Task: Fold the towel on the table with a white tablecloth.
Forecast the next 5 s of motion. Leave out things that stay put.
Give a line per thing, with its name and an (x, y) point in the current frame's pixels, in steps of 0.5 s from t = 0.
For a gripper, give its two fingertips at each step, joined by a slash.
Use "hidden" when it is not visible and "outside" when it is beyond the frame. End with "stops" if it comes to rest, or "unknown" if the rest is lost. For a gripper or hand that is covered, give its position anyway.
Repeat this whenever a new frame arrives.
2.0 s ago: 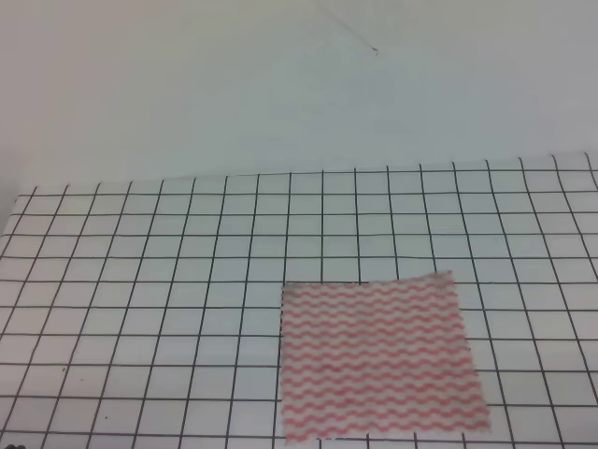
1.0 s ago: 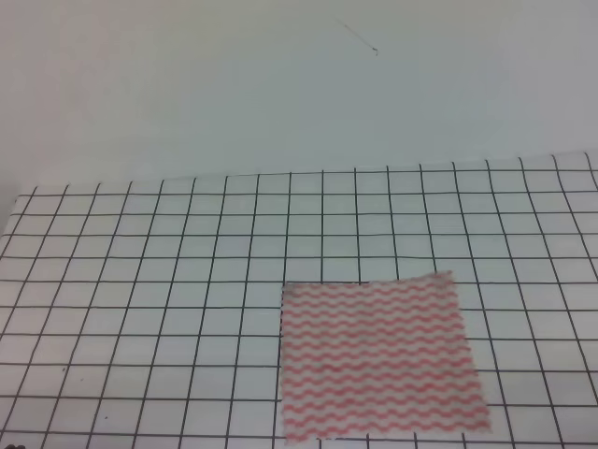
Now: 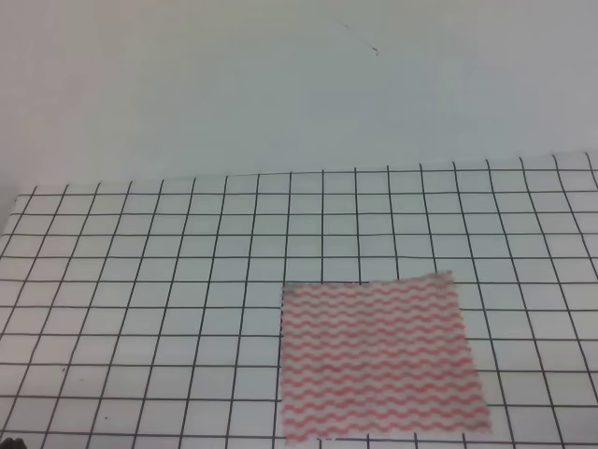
robot's left gripper: outside (7, 438)/(7, 438) (9, 429)/(9, 429) (25, 426)/(25, 426) (68, 369)/(68, 369) (157, 347)/(168, 352) (157, 325)/(182, 335) (180, 362)/(206, 372) (216, 382)/(257, 389) (241, 400)/(287, 400) (247, 408)/(293, 408)
robot's right gripper: outside outside outside outside outside (588, 369)/outside (495, 365)/(513, 350) (468, 379)/(491, 368) (473, 403)/(511, 396) (474, 420)/(515, 415) (461, 424)/(502, 422)

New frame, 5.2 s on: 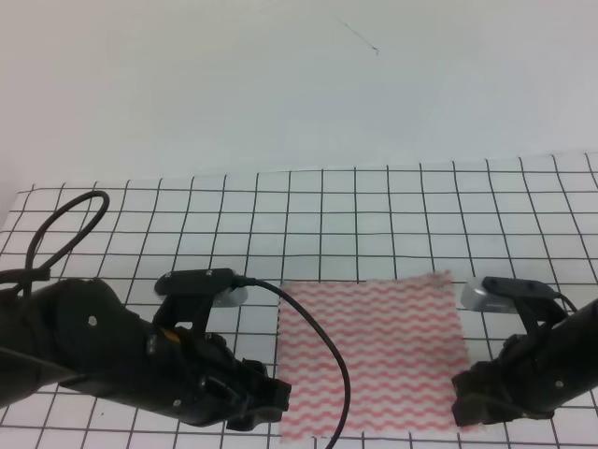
pink and white wavy-striped towel: (376, 359) (376, 359) (376, 359) (376, 359) (376, 359) (373, 357) (367, 351) (364, 343) (365, 338) stops
robot's left gripper: (248, 408)/(294, 408) (250, 408)/(295, 409) (249, 410)/(294, 412) (249, 409)/(294, 410) (249, 409)/(294, 410) (249, 410)/(294, 412) (243, 399)/(285, 415) (267, 378)/(306, 409) (298, 359)/(341, 394) (315, 344)/(352, 379) (320, 350)/(352, 384)
robot's right gripper: (451, 415)/(491, 413) (435, 388)/(473, 386) (455, 411)/(492, 403) (460, 411)/(498, 403) (450, 412)/(486, 406) (458, 397)/(466, 396) (450, 352)/(450, 352) (445, 318)/(445, 318) (447, 320)/(447, 320) (446, 329)/(446, 329) (444, 339)/(444, 339)

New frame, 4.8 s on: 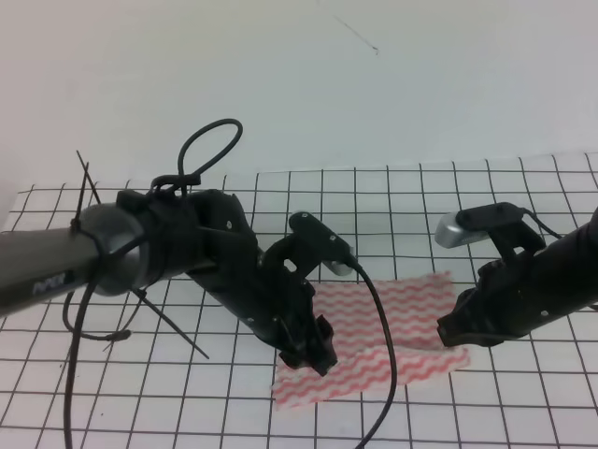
robot's left gripper: (317, 346)/(352, 381) (328, 354)/(358, 390) (336, 366)/(357, 391) (350, 346)/(372, 374) (358, 335)/(386, 374) (366, 351)/(388, 385) (362, 375)/(376, 396) (362, 356)/(376, 379) (373, 354)/(393, 395) (363, 347)/(382, 383) (368, 359)/(385, 391)
robot's right gripper: (445, 335)/(445, 334) (441, 342)/(441, 342) (440, 334)/(440, 334) (440, 332)/(440, 332) (438, 327)/(438, 327) (438, 327)/(438, 327) (440, 323)/(440, 323) (447, 322)/(447, 322) (446, 327)/(446, 327) (446, 332)/(446, 332) (446, 332)/(446, 332)

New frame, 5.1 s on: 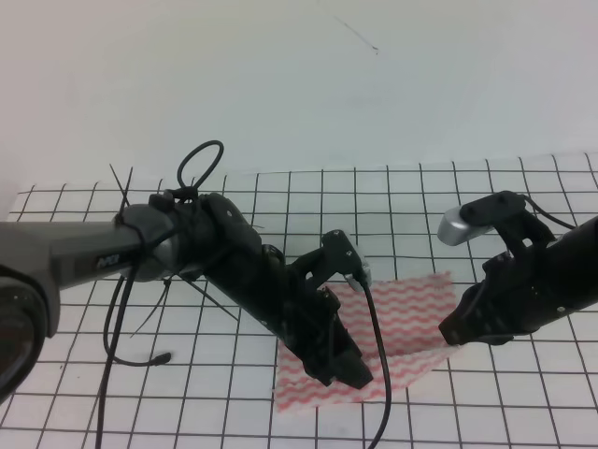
pink and white wavy-striped towel: (362, 338) (363, 336) (366, 330) (368, 324) (370, 320) (374, 310) stops
robot's left gripper: (369, 362)/(384, 392) (374, 374)/(375, 376) (365, 335)/(365, 336) (364, 307)/(365, 307) (364, 293)/(364, 293) (356, 285)/(356, 285) (355, 280)/(355, 281) (316, 265)/(317, 265) (298, 263)/(298, 263) stops
robot's right gripper: (446, 332)/(446, 332) (446, 330)/(446, 330) (450, 304)/(450, 304) (450, 292)/(450, 292) (442, 273)/(442, 273) (455, 265)/(455, 265) (450, 258)/(465, 251) (398, 262)/(419, 239) (352, 286)/(364, 260) (347, 314)/(351, 286) (347, 301)/(348, 295)

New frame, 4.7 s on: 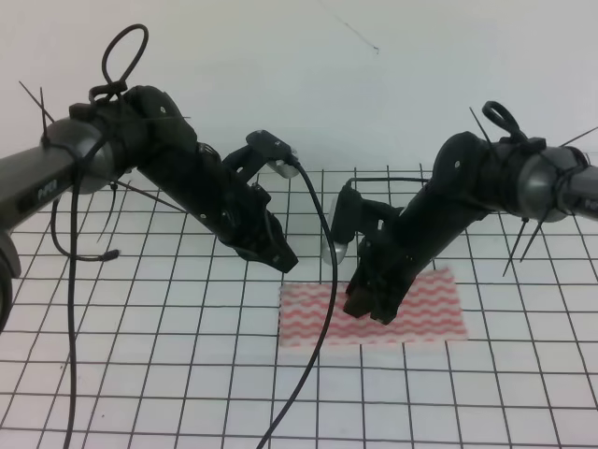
pink and white wavy-striped towel: (374, 311) (373, 306) (373, 307) (374, 308) (372, 307) (371, 307) (371, 307) (360, 303) (333, 303) (324, 303) (319, 303)
robot's left gripper: (298, 265)/(298, 265) (302, 263)/(302, 263) (302, 266)/(302, 266) (301, 261)/(301, 261) (299, 265)/(299, 265) (300, 264)/(301, 264) (303, 263)/(304, 263) (287, 246)/(287, 246) (264, 235)/(264, 236) stops
robot's right gripper: (346, 314)/(349, 294) (349, 296)/(349, 294) (350, 297)/(359, 264) (417, 274)/(448, 248) (431, 303)/(475, 299) (424, 311)/(461, 311) (427, 314)/(450, 314) (415, 288)/(417, 288) (342, 293)/(344, 293) (299, 310)/(301, 309) (265, 317)/(284, 306)

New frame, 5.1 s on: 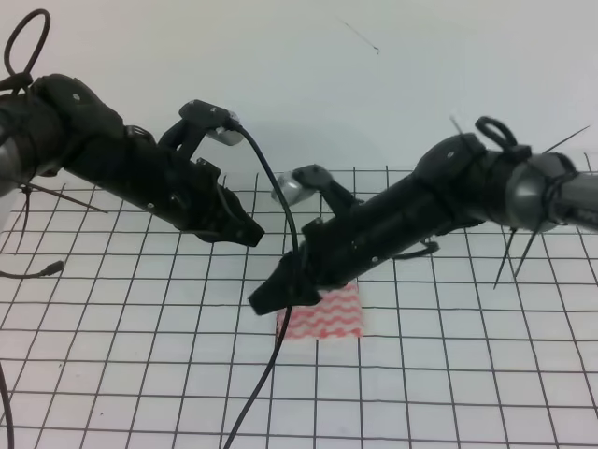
robot's left gripper: (264, 237)/(264, 237) (312, 251)/(312, 252) (296, 281)/(296, 281) (273, 270)/(273, 270) (276, 259)/(276, 259) (249, 154)/(249, 154) (196, 190)/(197, 191) (158, 328)/(159, 328) (166, 353)/(166, 353) (54, 330)/(54, 330) outside
robot's right gripper: (267, 311)/(288, 298) (330, 265)/(338, 262) (342, 265)/(342, 264) (341, 275)/(341, 275) (349, 261)/(349, 261) (453, 118)/(453, 117) outside outside outside stops

